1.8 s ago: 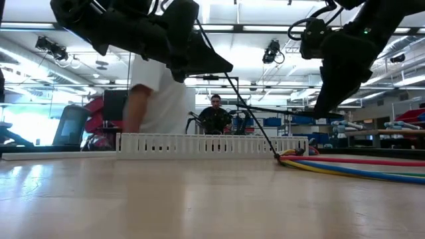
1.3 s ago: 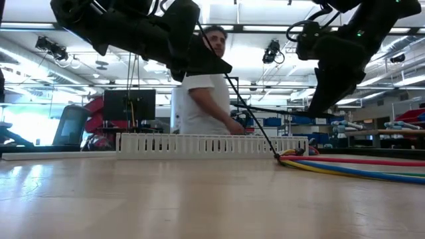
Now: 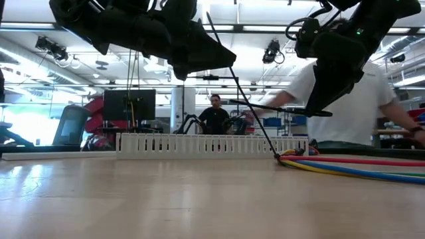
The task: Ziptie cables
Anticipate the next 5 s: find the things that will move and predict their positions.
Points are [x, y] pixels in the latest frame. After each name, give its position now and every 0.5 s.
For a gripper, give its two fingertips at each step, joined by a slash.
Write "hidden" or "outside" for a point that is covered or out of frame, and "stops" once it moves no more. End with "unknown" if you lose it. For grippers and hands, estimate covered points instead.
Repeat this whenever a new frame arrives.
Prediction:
black zip tie: [286, 110] [284, 108] [284, 108] [295, 124] [306, 140] [285, 122] [273, 111] [277, 118] [279, 121] [269, 113] [258, 101]
black zip tie: [241, 90] [242, 89] [245, 86] [245, 91] [246, 97] [253, 102] [252, 112] [246, 115] [240, 113] [236, 105] [236, 97]
robot's left gripper: [233, 63]/[236, 58] [234, 58]/[237, 53] [238, 54]/[240, 50] [233, 44]/[236, 48] [245, 53]/[246, 54] [276, 74]/[278, 76] [253, 94]/[254, 97] [236, 119]/[239, 121] [215, 108]/[219, 109] [212, 94]/[216, 91] [214, 88]/[218, 85]
robot's right gripper: [306, 114]/[306, 114] [304, 112]/[304, 112] [303, 112]/[303, 112] [317, 126]/[317, 126] [329, 141]/[329, 141] [297, 122]/[297, 122] [291, 113]/[291, 113] [297, 118]/[297, 118] [300, 126]/[300, 126] [294, 122]/[294, 122] [275, 105]/[275, 105]

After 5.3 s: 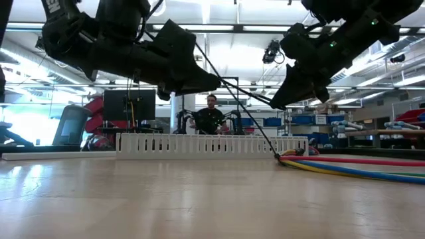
black zip tie: [250, 94] [247, 91] [245, 88] [245, 89] [245, 89] [246, 90] [249, 92] [249, 99] [250, 107] [243, 117] [231, 128]
robot's left gripper: [217, 87]/[221, 84] [228, 82]/[231, 78] [232, 79]/[234, 75] [231, 81]/[234, 77] [229, 83]/[231, 80] [229, 83]/[231, 80] [235, 73]/[237, 70] [237, 73]/[237, 73] [237, 74]/[237, 74] [238, 77]/[238, 77] [240, 89]/[240, 89]
robot's right gripper: [270, 104]/[270, 104] [264, 97]/[264, 97] [264, 98]/[264, 98] [264, 99]/[264, 99] [263, 98]/[263, 98] [263, 99]/[263, 99] [266, 103]/[266, 103] [267, 103]/[267, 103] [267, 103]/[268, 104] [260, 95]/[263, 99] [228, 115]/[230, 117]

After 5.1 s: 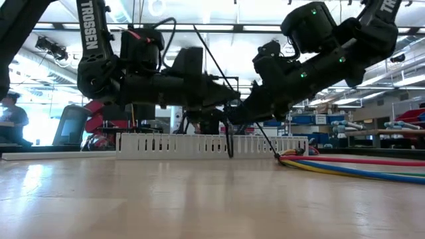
black zip tie: [228, 131] [228, 132] [230, 127] [230, 124] [230, 124] [229, 123] [230, 122] [220, 126] [197, 125] [167, 120] [151, 120]
robot's left gripper: [240, 95]/[240, 95] [239, 99]/[239, 99] [240, 92]/[240, 92] [240, 91]/[241, 90] [231, 92]/[232, 89] [232, 94]/[232, 93] [230, 96]/[230, 96] [219, 99]/[219, 99] [206, 94]/[206, 94] [174, 91]/[174, 91] [164, 85]/[164, 85]
robot's right gripper: [228, 117]/[230, 120] [225, 117]/[227, 119] [222, 111]/[223, 113] [224, 114]/[224, 114] [223, 111]/[223, 111] [222, 110]/[222, 110] [224, 115]/[224, 115] [259, 122]/[261, 125] [320, 134]/[320, 134] [362, 128]/[362, 128] [358, 154]/[358, 154]

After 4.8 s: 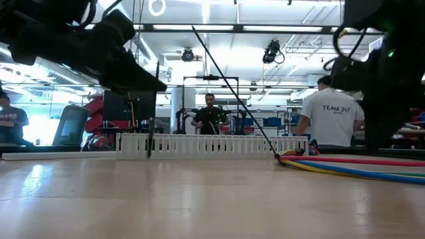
black zip tie: [152, 120] [149, 119] [147, 119] [146, 120] [144, 122] [156, 119] [171, 115] [188, 115] [209, 119] [229, 124] [248, 119]
black zip tie: [235, 94] [235, 94] [241, 93] [250, 91] [260, 89] [300, 83] [347, 75] [372, 73] [362, 77] [351, 81] [352, 83]
multicolored cable bundle: [345, 166] [345, 166] [346, 166] [347, 165] [348, 165] [343, 157] [336, 148] [331, 145] [328, 154] [325, 162] [327, 164]
white slotted cable duct: [212, 147] [212, 147] [211, 147] [210, 147] [209, 147] [206, 147] [202, 147] stops
robot's left gripper: [166, 88]/[166, 88] [164, 83]/[164, 83] [163, 82]/[163, 82] [163, 82]/[163, 82] [162, 86]/[162, 86] [160, 84]/[160, 84] [169, 78]/[169, 78] [203, 73]/[203, 73] [236, 71]/[236, 71] [248, 79]/[248, 79] [257, 87]/[257, 87]
robot's right gripper: [371, 149]/[371, 149] [323, 143]/[323, 143] [277, 133]/[292, 138] [272, 161]/[296, 167] [293, 170]/[298, 171] [310, 158]/[310, 158] [291, 136]/[291, 136] [288, 125]/[288, 125] [270, 125]/[270, 125] [262, 139]/[261, 142] [272, 143]/[270, 148]

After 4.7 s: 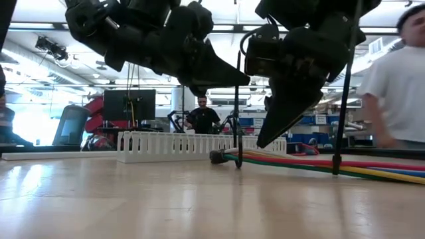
black zip tie: [238, 126] [254, 115] [268, 113] [273, 119] [273, 119] [273, 120] [273, 120] [274, 121] [273, 121] [272, 121] [269, 120]
black zip tie: [347, 83] [355, 83] [363, 86] [365, 91] [358, 90] [358, 90] [360, 89] [352, 87] stops
robot's left gripper: [248, 81]/[248, 81] [261, 79]/[261, 79] [278, 68]/[278, 68] [284, 74]/[284, 74] [284, 74]/[284, 74] [283, 76]/[283, 76] stops
robot's right gripper: [262, 138]/[260, 143] [288, 143]/[286, 146] [310, 138]/[310, 140] [327, 128]/[328, 127] [295, 106]/[299, 109] [285, 102]/[288, 107] [282, 100]/[282, 103] [255, 112]/[259, 115] [264, 110]/[267, 112] [265, 110]/[266, 110] [263, 113]/[263, 113]

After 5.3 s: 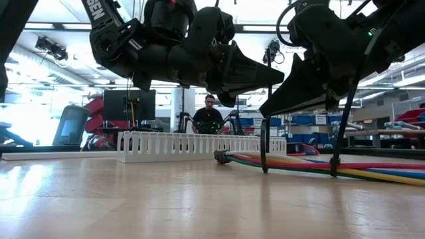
black zip tie: [268, 119] [269, 118] [272, 113] [274, 106] [274, 90] [273, 79] [276, 87] [280, 95] [284, 100] [294, 103] [297, 111]
black zip tie: [353, 88] [354, 88] [355, 87] [357, 86] [359, 78] [359, 76] [365, 82] [371, 89] [351, 88] [346, 86] [348, 86]
multicolored cable bundle: [325, 167] [324, 167] [325, 166] [327, 163] [329, 151] [331, 147] [335, 154] [339, 161] [337, 169] stops
robot's left gripper: [283, 73]/[283, 73] [283, 67]/[283, 67] [284, 54]/[284, 54] [282, 46]/[282, 46] [277, 29]/[277, 29] [272, 17]/[272, 17] [272, 16]/[272, 16] [274, 33]/[274, 32] [275, 54]/[276, 53] [277, 54]/[278, 48] [271, 78]/[271, 73]
robot's right gripper: [264, 116]/[264, 116] [271, 126]/[271, 126] [274, 131]/[274, 131] [278, 134]/[278, 134] [279, 135]/[279, 135] [283, 138]/[283, 138] [284, 140]/[284, 140] [283, 140]/[284, 142] [277, 133]/[281, 139] [297, 145]/[301, 150] [340, 156]/[344, 160]

